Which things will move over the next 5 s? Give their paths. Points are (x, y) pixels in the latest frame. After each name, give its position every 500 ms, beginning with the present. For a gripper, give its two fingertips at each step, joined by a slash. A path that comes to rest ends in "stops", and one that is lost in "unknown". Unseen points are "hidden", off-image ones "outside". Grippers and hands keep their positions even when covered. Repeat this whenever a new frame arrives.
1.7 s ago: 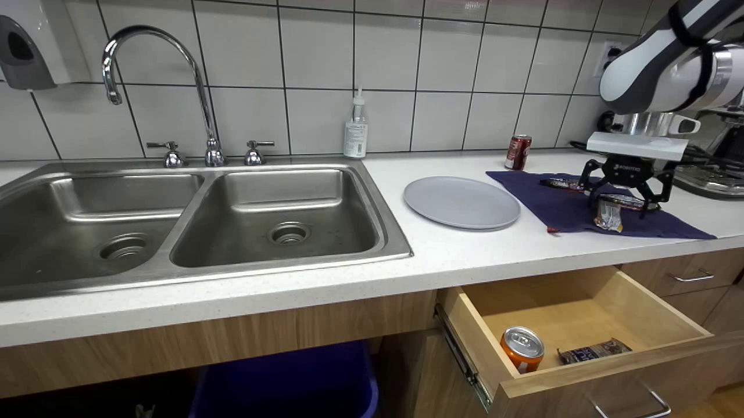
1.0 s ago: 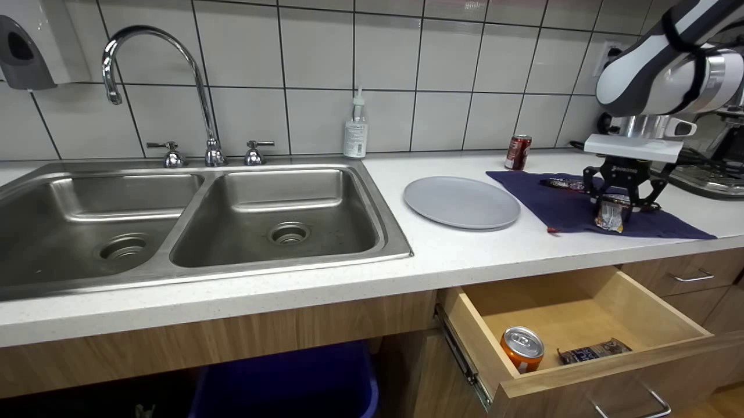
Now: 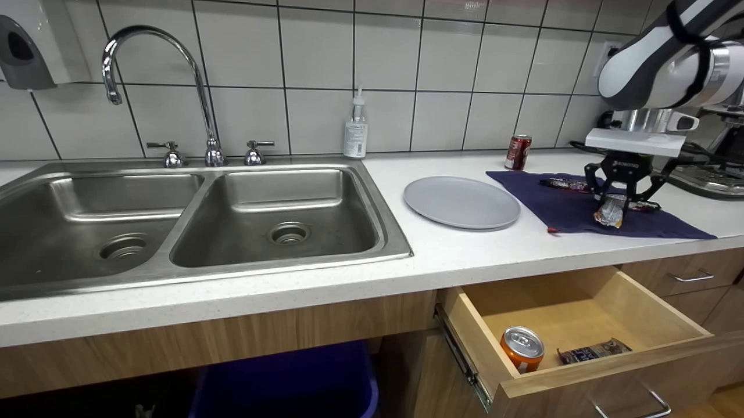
silver snack packet: (609, 211) (610, 214) (613, 219) (620, 235) (634, 255) (640, 275) (647, 295) (642, 322) (620, 353) stops
gripper: (623, 216)/(602, 212) (623, 218)/(602, 213) (624, 225)/(600, 220) (630, 238)/(604, 233) (641, 255)/(614, 250) (653, 281)/(624, 275) (660, 301)/(629, 294) (666, 313)/(628, 303) (685, 303)/(614, 285) (680, 274)/(611, 256) (687, 255)/(619, 236)

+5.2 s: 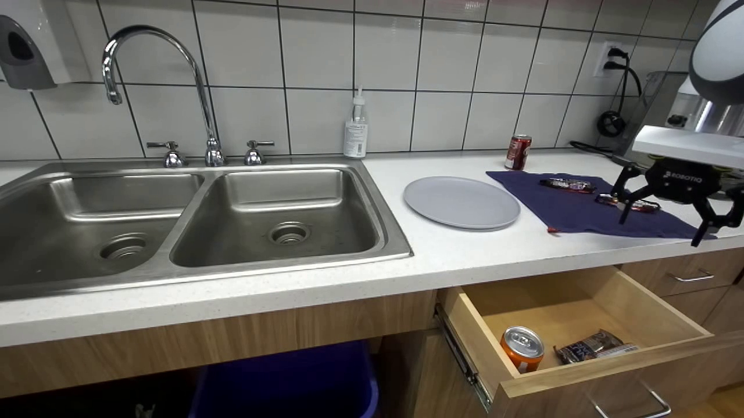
gripper: (691, 243)/(624, 225) (700, 218)/(636, 201) (692, 212)/(633, 196) (683, 210)/(627, 195) (681, 209)/(628, 194) (678, 207)/(628, 192) (673, 204)/(627, 188) (671, 204)/(628, 188) (668, 205)/(625, 190) (663, 208)/(622, 194) (659, 210)/(618, 195)

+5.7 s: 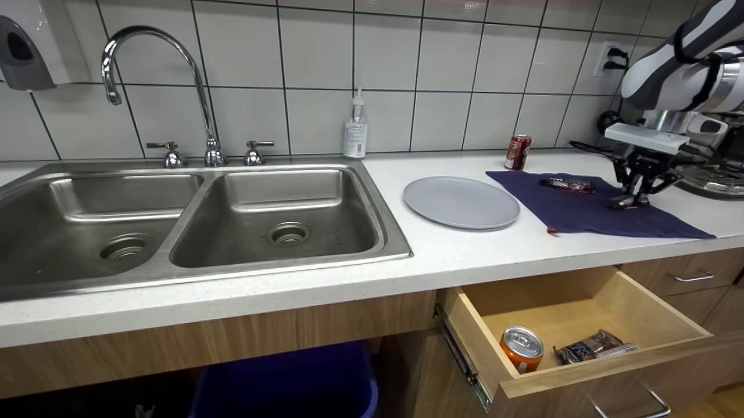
Snickers bar: (629, 202) (632, 199) (634, 194) (635, 189) (637, 183) (641, 191) (646, 202) (655, 216) (655, 235) (648, 257) (639, 275)
gripper: (637, 206)/(628, 203) (637, 203)/(631, 201) (641, 191)/(635, 189) (643, 185)/(636, 183) (645, 187)/(638, 185) (649, 194)/(641, 192) (655, 204)/(646, 202) (663, 218)/(654, 215) (662, 236)/(652, 233) (656, 259)/(646, 256) (654, 278)/(643, 274)

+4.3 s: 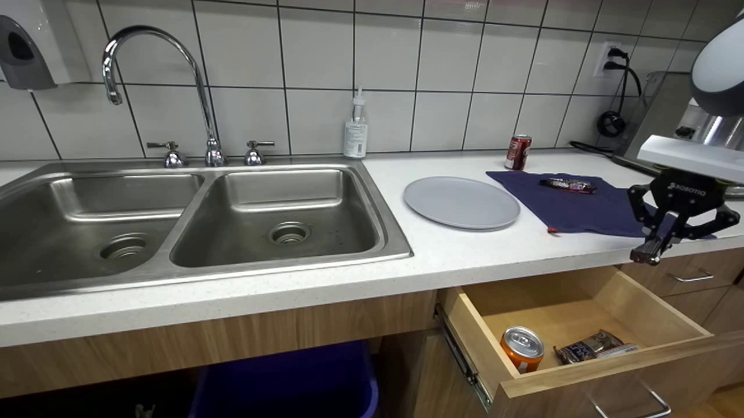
Snickers bar: (650, 251) (643, 269) (630, 288) (617, 306) (603, 324) (598, 322) (593, 321) stops
gripper: (658, 253)/(648, 249) (654, 272)/(643, 268) (653, 290)/(643, 286) (653, 303)/(643, 299) (670, 304)/(626, 285) (679, 282)/(615, 257) (676, 250)/(617, 227) (673, 213)/(618, 193) (668, 194)/(617, 177) (653, 187)/(607, 172) (641, 182)/(598, 169)

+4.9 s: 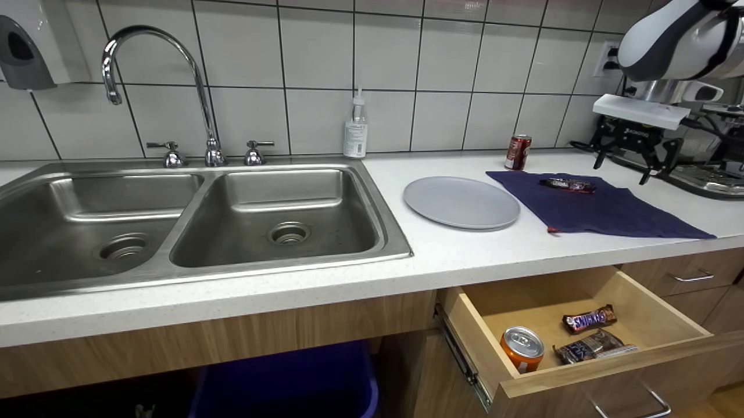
gripper: (642, 183)/(599, 169) (629, 178)/(587, 166) (617, 179)/(578, 169) (606, 184)/(569, 174) (596, 187)/(562, 176) (592, 188)/(559, 177) (591, 191)/(558, 180) (581, 193)/(565, 187) (575, 189)/(569, 187) (575, 185)/(570, 183) (570, 177)/(564, 175)

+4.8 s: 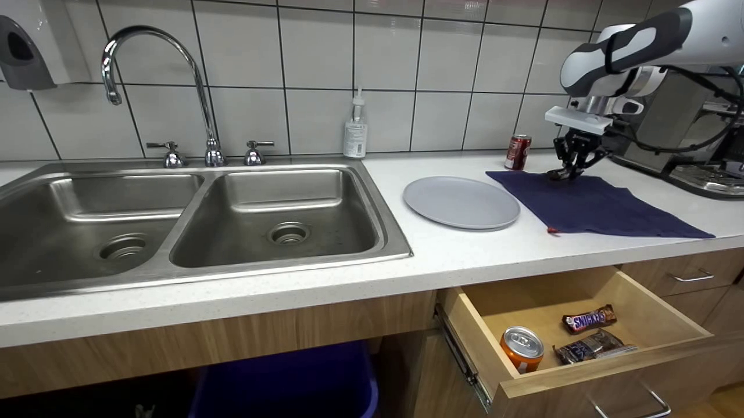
dark-wrapped candy bar: (564, 174) (556, 171) (551, 170) (557, 180) (563, 191) (571, 206) (580, 222) (589, 238) (601, 253) (609, 264) (613, 275)
gripper: (573, 179)/(567, 177) (566, 174)/(560, 172) (562, 173)/(556, 171) (566, 178)/(560, 176) (573, 192)/(566, 190) (583, 213)/(575, 210) (591, 229)/(582, 225) (602, 243)/(593, 239) (616, 258)/(607, 253) (627, 271)/(616, 266) (629, 279)/(619, 274)

